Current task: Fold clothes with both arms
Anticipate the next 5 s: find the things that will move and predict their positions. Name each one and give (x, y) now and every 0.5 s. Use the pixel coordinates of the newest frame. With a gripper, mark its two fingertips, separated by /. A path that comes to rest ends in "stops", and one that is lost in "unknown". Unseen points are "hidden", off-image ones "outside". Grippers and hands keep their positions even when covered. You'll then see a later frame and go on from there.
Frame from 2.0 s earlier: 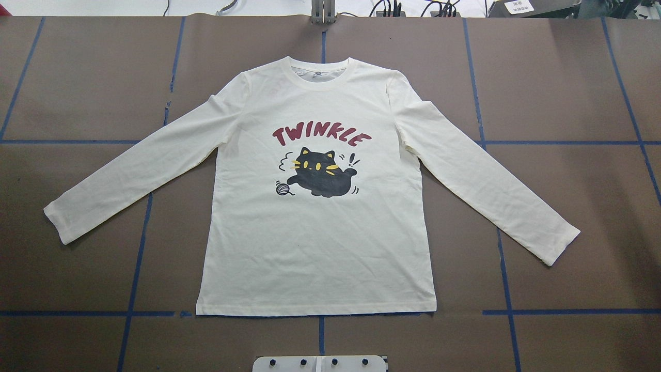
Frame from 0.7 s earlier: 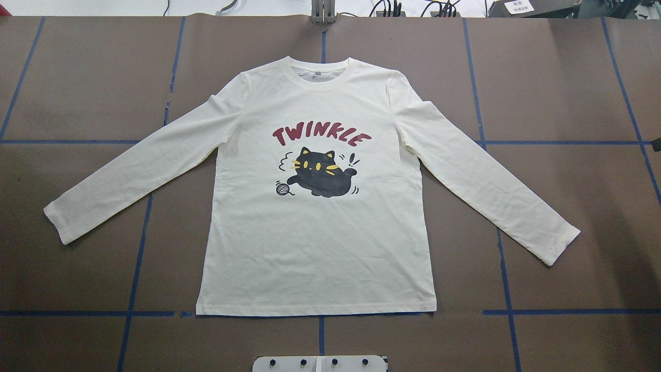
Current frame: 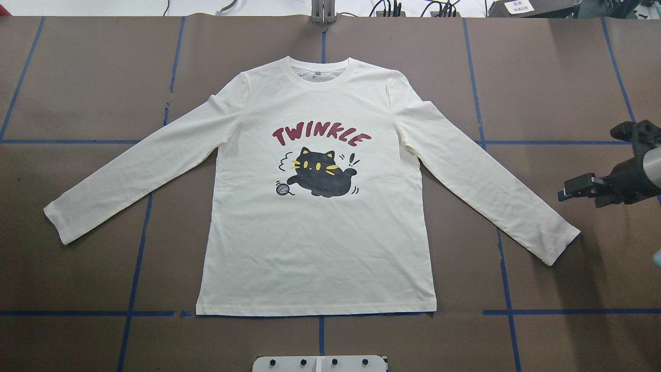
white long-sleeve shirt: (315, 190) (315, 190) (315, 190) (315, 190) (315, 190) (305, 188) (291, 188) stops
robot's left gripper: outside outside outside outside outside outside outside outside outside outside/(29, 163) (16, 185)/(47, 185)
robot's right gripper: (561, 199)/(596, 204) (554, 221)/(588, 229) (560, 228)/(589, 235) (563, 230)/(581, 235) (561, 229)/(562, 229) (452, 170)/(452, 170) (282, 136)/(283, 136) (204, 149)/(206, 150) (192, 121)/(219, 139) (314, 76)/(346, 105) (403, 77)/(435, 106)

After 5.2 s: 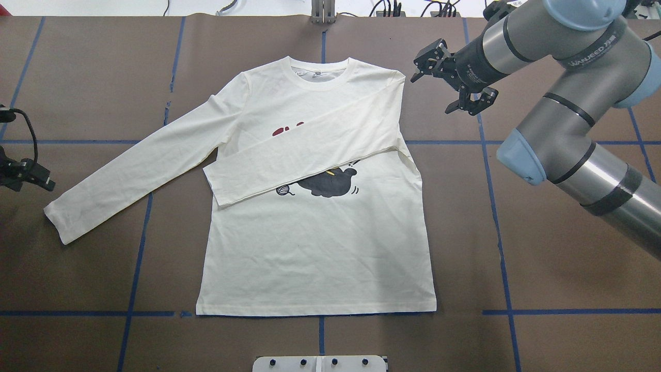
white long-sleeve shirt: (289, 190) (289, 190) (289, 190) (289, 190) (292, 190) (302, 190) (312, 190) (317, 190) stops
robot's left gripper: (22, 190)/(52, 190) (35, 202)/(63, 203) (40, 208)/(61, 210) (51, 210)/(55, 210) (78, 195)/(78, 195) (185, 120)/(186, 120) (355, 114)/(356, 113) (414, 140)/(415, 140) (412, 141)/(431, 133) (312, 151)/(342, 141) (263, 155)/(293, 148)
robot's right gripper: (413, 81)/(444, 109) (419, 85)/(450, 112) (418, 85)/(449, 113) (417, 85)/(448, 113) (420, 83)/(452, 112) (489, 72)/(521, 101) (545, 71)/(577, 98) (555, 75)/(587, 102) (542, 86)/(575, 112) (460, 149)/(494, 173) (399, 263)/(434, 284)

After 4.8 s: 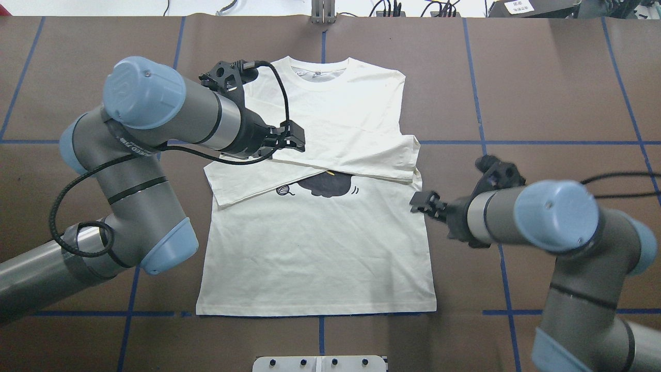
robot's left gripper: (272, 154)/(302, 147) (261, 155)/(291, 149) (259, 157)/(289, 150) (259, 157)/(289, 151) (246, 170)/(277, 161) (209, 242)/(241, 231) (194, 294)/(221, 285) (187, 313)/(214, 304) (188, 315)/(214, 306) (199, 315)/(206, 312) (202, 318)/(203, 318)
robot's right gripper: (414, 212)/(448, 235) (398, 292)/(432, 311) (411, 298)/(440, 314) (427, 301)/(441, 309) (429, 305)/(430, 305) stops

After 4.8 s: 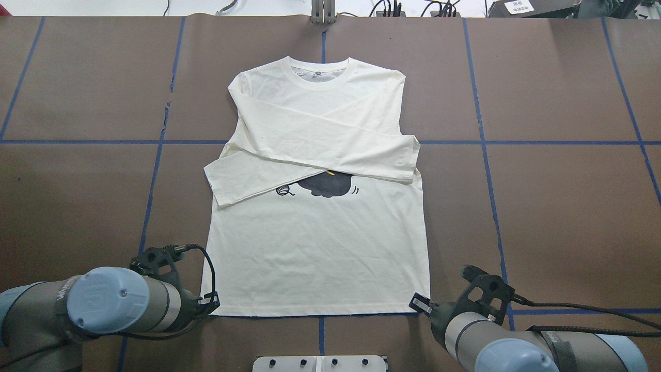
white long-sleeve shirt: (317, 190) (318, 208) (317, 191) (317, 171) (316, 151) (315, 142) stops
robot's left gripper: (203, 315)/(204, 315) (195, 327)/(196, 327) (205, 308)/(205, 308) (221, 190)/(221, 190) (212, 122)/(212, 122) (218, 104)/(218, 104) (218, 103)/(218, 103) (213, 106)/(214, 105) (210, 101)/(221, 96) (208, 94)/(220, 89) (206, 93)/(217, 87)
robot's right gripper: (426, 304)/(427, 304) (436, 320)/(437, 321) (433, 300)/(434, 300) (421, 206)/(422, 207) (420, 128)/(421, 128) (412, 100)/(413, 101) (411, 96)/(412, 96) (408, 94)/(414, 97) (399, 94)/(413, 101) (407, 140)/(424, 150) (421, 178)/(440, 189)

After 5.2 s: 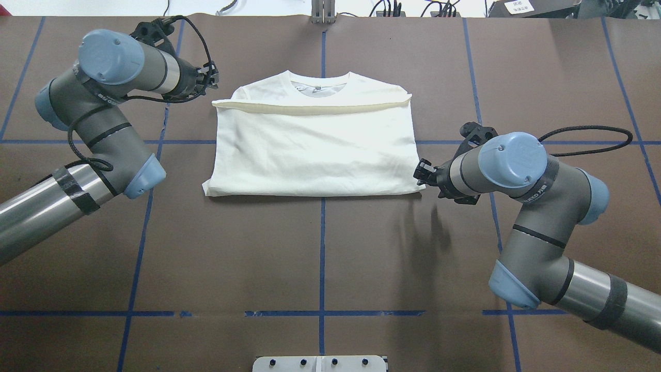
white long-sleeve shirt: (315, 138) (315, 138) (315, 138) (315, 140) (356, 190) (397, 273) (400, 279) stops
robot's left gripper: (205, 93)/(216, 87) (202, 89)/(213, 83) (200, 86)/(212, 80) (200, 82)/(211, 77) (203, 80)/(214, 75) (218, 85)/(229, 79) (247, 115)/(261, 105) (253, 199)/(279, 178) (268, 246)/(292, 228) (273, 250)/(291, 236) (278, 240)/(282, 237)
robot's right gripper: (420, 182)/(440, 194) (414, 184)/(434, 195) (417, 188)/(426, 194) (416, 192)/(417, 193) (441, 259)/(442, 259) outside (438, 328)/(471, 347) (431, 224)/(467, 249) (431, 176)/(466, 197) (431, 166)/(466, 186) (431, 165)/(466, 185)

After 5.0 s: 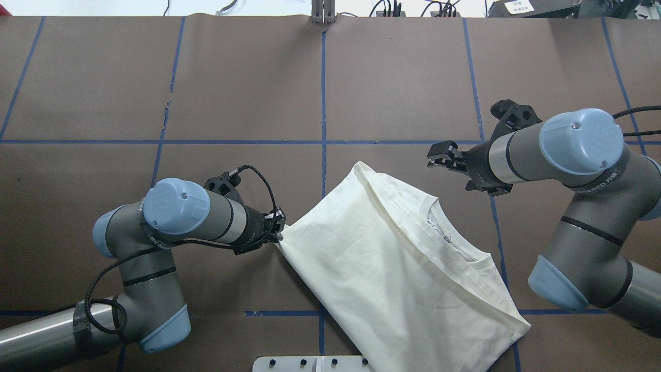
white long-sleeve shirt: (400, 279) (394, 274) (354, 237) (325, 191) stops
robot's left gripper: (278, 240)/(281, 237) (275, 230)/(276, 229) (259, 154)/(260, 154) (268, 87)/(272, 84) (251, 99)/(269, 82) (236, 112)/(255, 96) stops
robot's right gripper: (431, 165)/(466, 185) (432, 165)/(466, 185) (432, 164)/(467, 185) (426, 166)/(460, 186) (380, 185)/(416, 202) (354, 217)/(392, 228) (374, 228)/(412, 230) (391, 231)/(430, 231) (370, 239)/(407, 251) (368, 257)/(393, 270) (373, 263)/(397, 276)

